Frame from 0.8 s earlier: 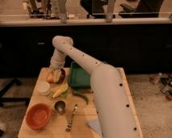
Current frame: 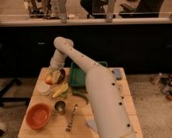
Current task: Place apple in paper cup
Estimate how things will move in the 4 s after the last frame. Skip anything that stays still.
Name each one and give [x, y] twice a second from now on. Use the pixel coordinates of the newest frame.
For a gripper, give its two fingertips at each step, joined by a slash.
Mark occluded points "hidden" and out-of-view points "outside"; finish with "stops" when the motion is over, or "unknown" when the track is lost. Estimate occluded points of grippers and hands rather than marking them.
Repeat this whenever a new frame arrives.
red-yellow apple: [49, 80] [48, 81] [47, 83] [47, 83] [45, 84] [44, 84] [42, 85] stops
robot's right gripper: [51, 80]/[50, 80] [50, 82]/[49, 81] [49, 83]/[48, 82] [49, 84]/[48, 83] [47, 85]/[46, 84] [45, 85]/[45, 84] [44, 85]/[44, 84] [44, 85]/[43, 84] [45, 88]/[41, 81]

